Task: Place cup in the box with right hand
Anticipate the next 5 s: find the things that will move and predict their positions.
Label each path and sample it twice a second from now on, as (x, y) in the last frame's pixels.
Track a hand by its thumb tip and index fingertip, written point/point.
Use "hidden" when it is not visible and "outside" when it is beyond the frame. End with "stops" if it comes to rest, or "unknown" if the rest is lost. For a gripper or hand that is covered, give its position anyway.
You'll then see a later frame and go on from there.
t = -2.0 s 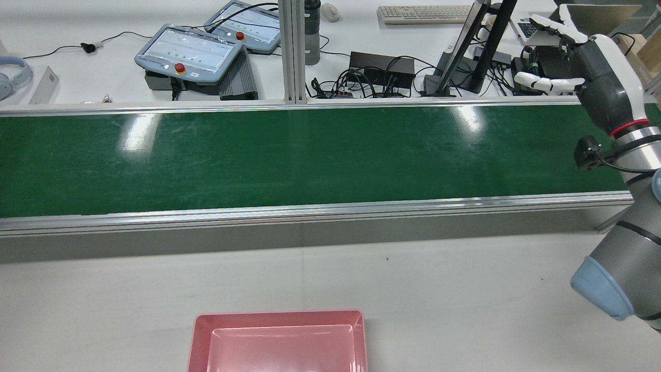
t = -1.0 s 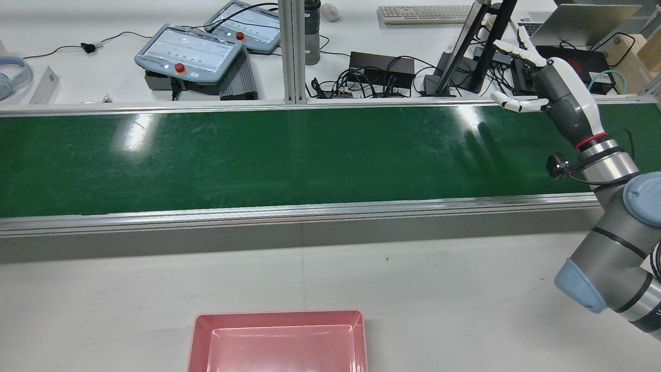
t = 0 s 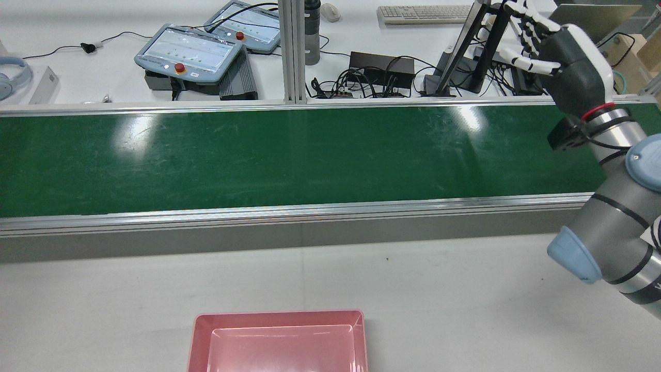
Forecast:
five-fingered robot hand: (500, 52)/(505, 4) (490, 56)/(496, 8) (481, 61)/(487, 12) (486, 59)/(493, 12) (490, 63)/(494, 15) (487, 74)/(491, 24) (485, 80)/(488, 28) (480, 90)/(484, 36) (478, 95)/(482, 41) (479, 99)/(483, 46) (484, 102)/(488, 49)

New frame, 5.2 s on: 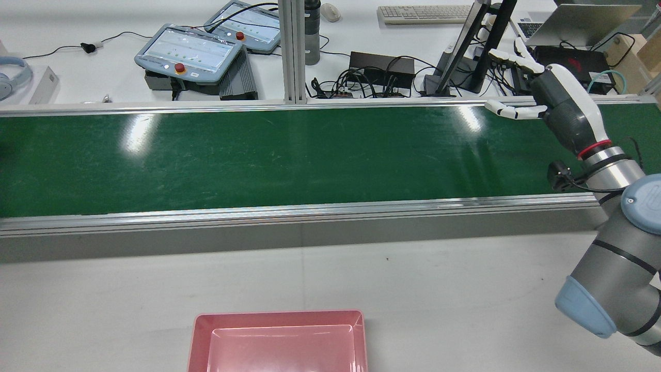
light blue plastic cup: hidden (1, 154) (4, 150) (9, 147) (15, 144) (24, 143) (34, 142) (47, 142) (59, 141) (71, 141) (84, 140)

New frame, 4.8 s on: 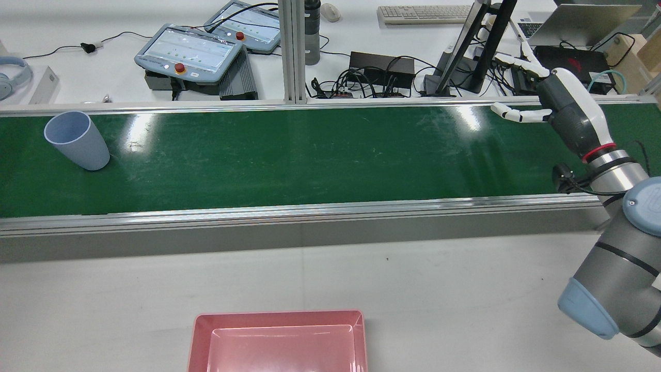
light blue plastic cup: (77, 141) (90, 140) (103, 139) (115, 138) (127, 138) (140, 138) (153, 138) (165, 137) (177, 137) (188, 136) (199, 136)

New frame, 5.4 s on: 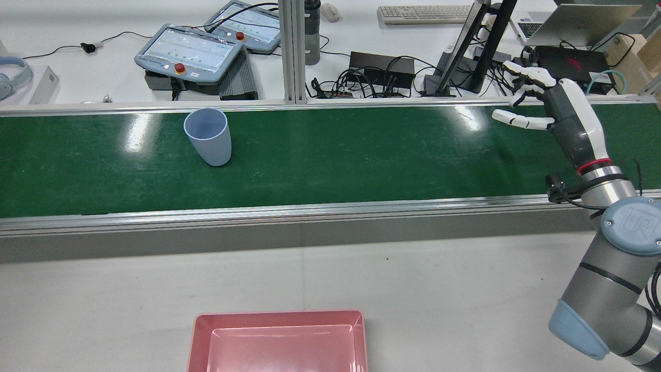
light blue plastic cup: (209, 135) (221, 135) (232, 135) (245, 135) (257, 134) (269, 134) (281, 134) (292, 133) (304, 133) (315, 132) (327, 132)
five-fingered robot hand: (494, 114)/(504, 63) (492, 121)/(503, 61) (499, 117)/(505, 59) (510, 108)/(519, 56) (506, 114)/(521, 57) (500, 123)/(519, 61) (502, 123)/(523, 60) (502, 125)/(524, 61) (496, 129)/(516, 64) (473, 138)/(487, 76) (471, 124)/(476, 69)

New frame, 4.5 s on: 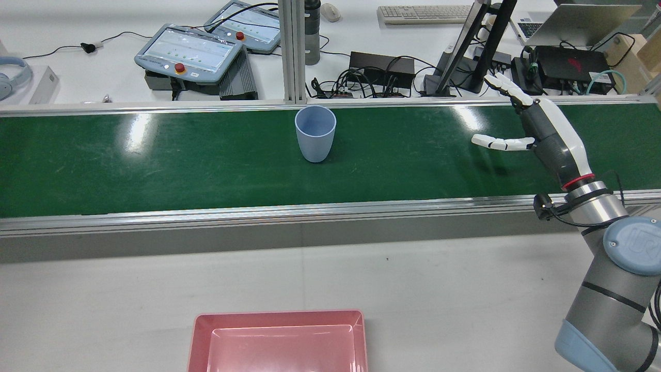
light blue plastic cup: (315, 132) (327, 132) (339, 132) (350, 132) (361, 131) (373, 131) (385, 130) (396, 130) (407, 130) (418, 130) (426, 130)
five-fingered robot hand: (472, 138)/(485, 76) (471, 124)/(476, 70) (469, 126)/(475, 74) (467, 128)/(474, 78) (464, 130)/(472, 81) (452, 123)/(461, 72) (452, 113)/(460, 59) (449, 124)/(456, 74) (445, 132)/(453, 79) (440, 136)/(448, 81) (433, 136)/(440, 80)

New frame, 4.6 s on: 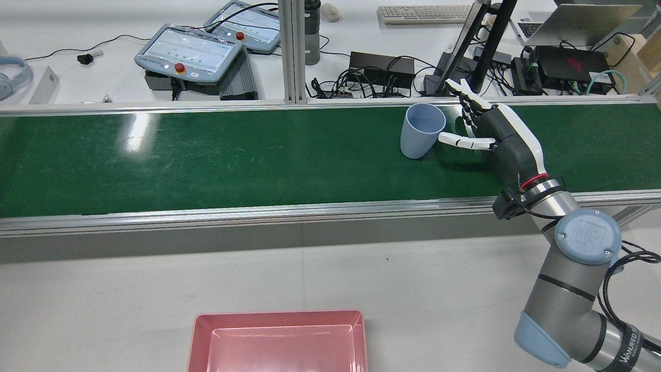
light blue plastic cup: (421, 130) (428, 130) (434, 129) (440, 129) (440, 127) (438, 129) (413, 120) (387, 111) (360, 130) (330, 173) (293, 227)
five-fingered robot hand: (439, 136)/(446, 81) (431, 135)/(438, 80) (424, 135)/(430, 80) (420, 136)/(427, 82) (419, 133)/(422, 87) (416, 139)/(412, 97) (388, 135)/(381, 92) (361, 131)/(350, 87) (335, 153)/(319, 111) (308, 198)/(287, 158) (274, 258)/(243, 213)

